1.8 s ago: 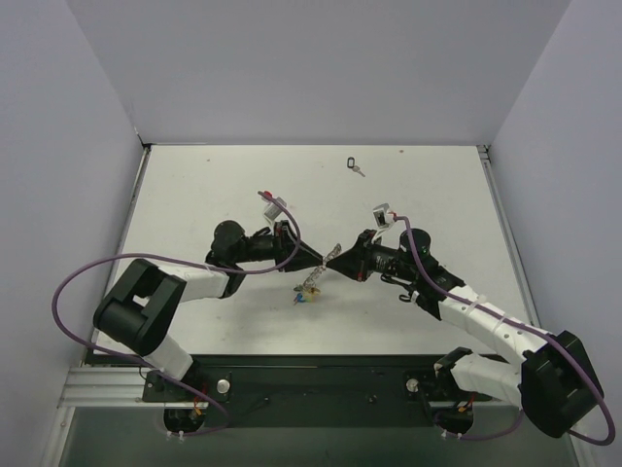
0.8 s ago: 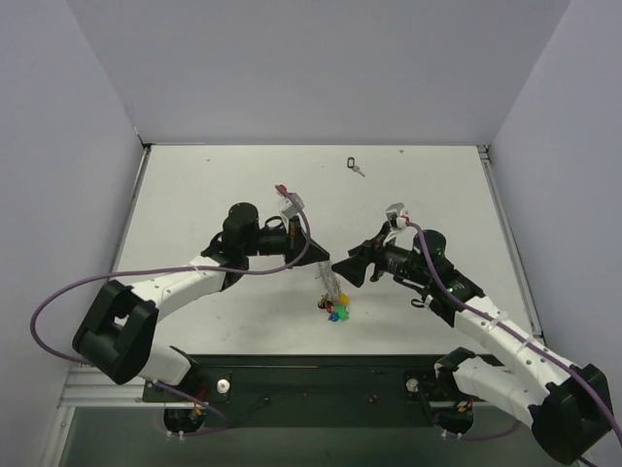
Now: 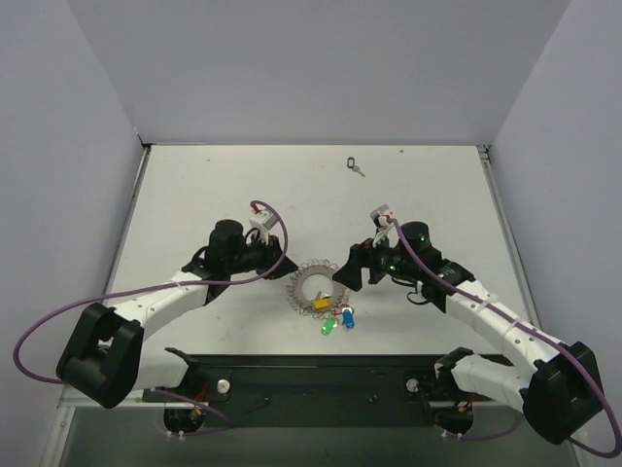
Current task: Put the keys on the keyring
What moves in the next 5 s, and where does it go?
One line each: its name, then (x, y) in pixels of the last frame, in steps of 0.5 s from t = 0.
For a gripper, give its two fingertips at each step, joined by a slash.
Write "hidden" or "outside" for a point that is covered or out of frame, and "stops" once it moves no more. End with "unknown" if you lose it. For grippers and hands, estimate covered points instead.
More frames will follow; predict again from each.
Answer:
robot's left gripper: (294, 265)/(298, 267) (258, 261)/(282, 263) (261, 278)/(282, 279) (269, 295)/(282, 294) (283, 296)/(291, 296) (288, 303)/(297, 305) (293, 301)/(300, 303) (298, 298)/(298, 298) (300, 285)/(300, 285) (303, 289)/(303, 289) (304, 288)/(304, 288)
robot's right gripper: (333, 277)/(352, 262) (325, 277)/(351, 264) (311, 294)/(334, 279) (304, 287)/(318, 277) (303, 286)/(315, 277) (306, 287)/(318, 279) (308, 287)/(321, 279) (317, 282)/(329, 273) (315, 275)/(326, 264) (316, 282)/(322, 268) (313, 288)/(316, 280)

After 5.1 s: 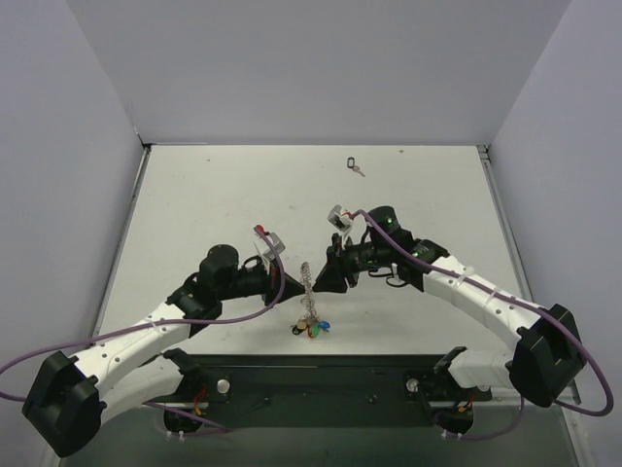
metal keyring disc with coloured keys: (308, 292) (309, 292) (309, 295) (312, 299) (312, 297) (315, 298) (319, 302) (315, 307) (316, 307) (319, 306) (322, 304)
robot's left gripper: (304, 289)/(304, 289) (306, 290)/(306, 290) (308, 289)/(308, 289) (306, 287)/(309, 292) (300, 281)/(308, 295) (300, 280)/(305, 289) (302, 272)/(305, 282) (310, 284)/(310, 291) (311, 286)/(311, 291) (312, 287)/(313, 291) (316, 290)/(316, 293)

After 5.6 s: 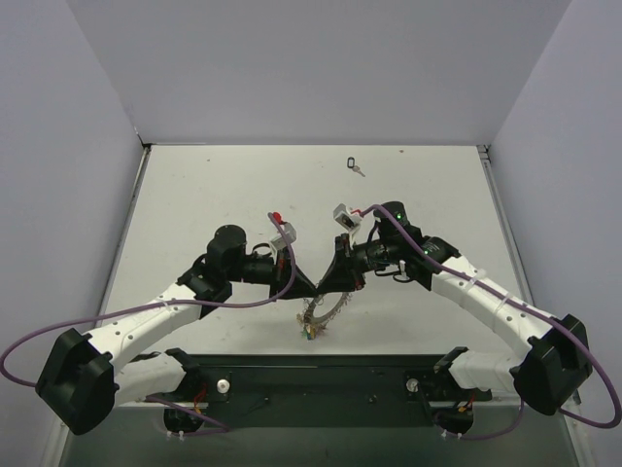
metal keyring disc with coloured keys: (327, 303) (317, 299) (312, 290) (303, 278) (296, 273) (290, 271) (289, 273) (292, 276) stops
robot's left gripper: (319, 292)/(319, 292) (314, 289)/(314, 289) (307, 283)/(307, 283) (300, 279)/(300, 279) (294, 272)/(294, 272) (290, 271)/(290, 271) (289, 270)/(289, 270) (292, 272)/(292, 272) stops
robot's right gripper: (317, 291)/(317, 288) (326, 281)/(335, 257) (326, 277)/(337, 253) (327, 269)/(340, 247) (326, 267)/(340, 247) (323, 231)/(347, 220) (337, 171)/(365, 174) (345, 157)/(369, 166) (355, 153)/(371, 168) (351, 152)/(361, 164) (347, 152)/(353, 164)

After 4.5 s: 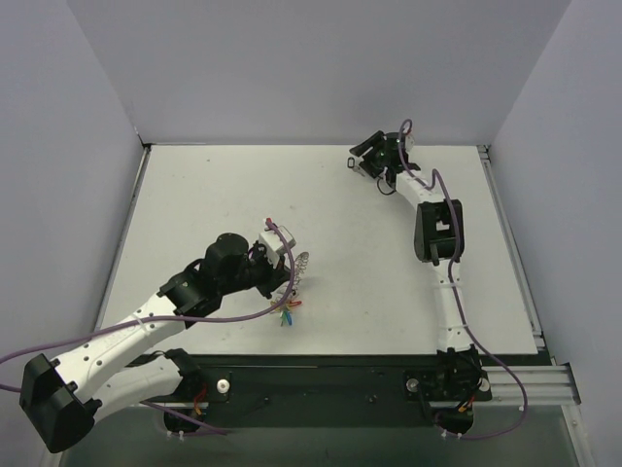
key with black tag: (355, 166) (350, 167) (344, 184) (338, 215) (343, 249) (348, 260) (348, 259) (348, 258) (347, 257) (347, 252) (348, 252)
robot's left gripper: (293, 274)/(293, 274) (293, 274)/(293, 274) (289, 272)/(289, 272) (284, 272)/(284, 272) stops
robot's right gripper: (351, 152)/(360, 165) (347, 152)/(352, 164) (340, 165)/(345, 178) (336, 191)/(341, 205) (336, 235)/(344, 248) (333, 224)/(349, 233) (350, 251)/(364, 258) (349, 260)/(359, 267) (348, 255)/(353, 259) (351, 254)/(354, 257) (354, 250)/(360, 254)

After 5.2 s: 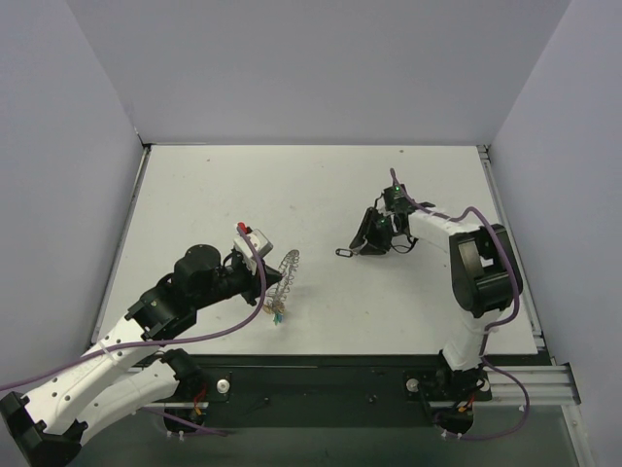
metal keyring disc with coloured keys: (284, 278) (284, 278) (285, 278) (285, 278) (285, 278) (286, 279) (292, 277) (300, 267) stops
key with black tag: (348, 252) (348, 252) (348, 252) (347, 253) (344, 252) (346, 248) (343, 249) (333, 261) (326, 268) (312, 272) (307, 275)
robot's left gripper: (281, 275)/(281, 275) (281, 275)/(281, 275) (281, 276)/(281, 276) (281, 276)/(281, 276) (281, 276)/(281, 276) (283, 276)/(283, 276) (290, 272)/(290, 272) (296, 265)/(296, 265) stops
robot's right gripper: (351, 247)/(361, 252) (346, 243)/(356, 246) (352, 247)/(360, 249) (352, 250)/(357, 251) (349, 249)/(352, 250) (347, 234)/(349, 235) (341, 241)/(343, 240) (333, 248)/(334, 247) (324, 255)/(325, 254) (307, 260)/(308, 259) (304, 262)/(305, 260)

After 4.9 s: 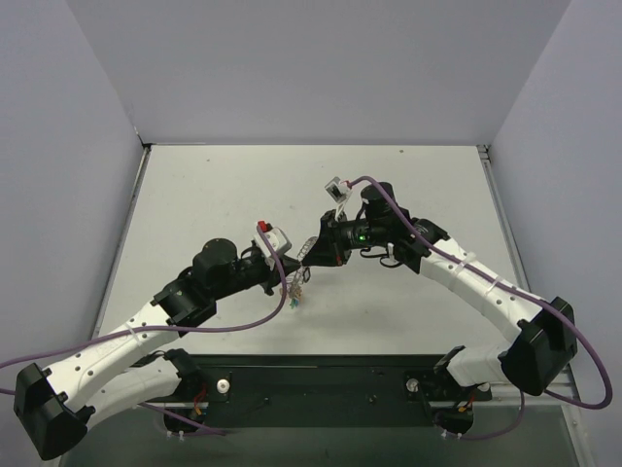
metal keyring disc with coloured keys: (304, 266) (304, 267) (303, 269) (302, 274) (303, 278) (303, 283) (304, 285) stops
key with black tag: (306, 274) (309, 275) (309, 274) (310, 273) (312, 278) (313, 285) stops
robot's left gripper: (300, 263)/(300, 263) (301, 265)/(301, 265) (300, 267)/(300, 267) (301, 271)/(301, 271) (300, 273)/(300, 273) (301, 277)/(301, 277) stops
robot's right gripper: (303, 262)/(304, 260) (305, 263)/(306, 261) (305, 263)/(306, 262) (306, 263)/(308, 261) (310, 263)/(311, 261) (308, 276)/(310, 274) (305, 278)/(306, 276) (304, 279)/(305, 277) (303, 280)/(304, 277) (303, 276)/(305, 274) (305, 274)/(307, 272)

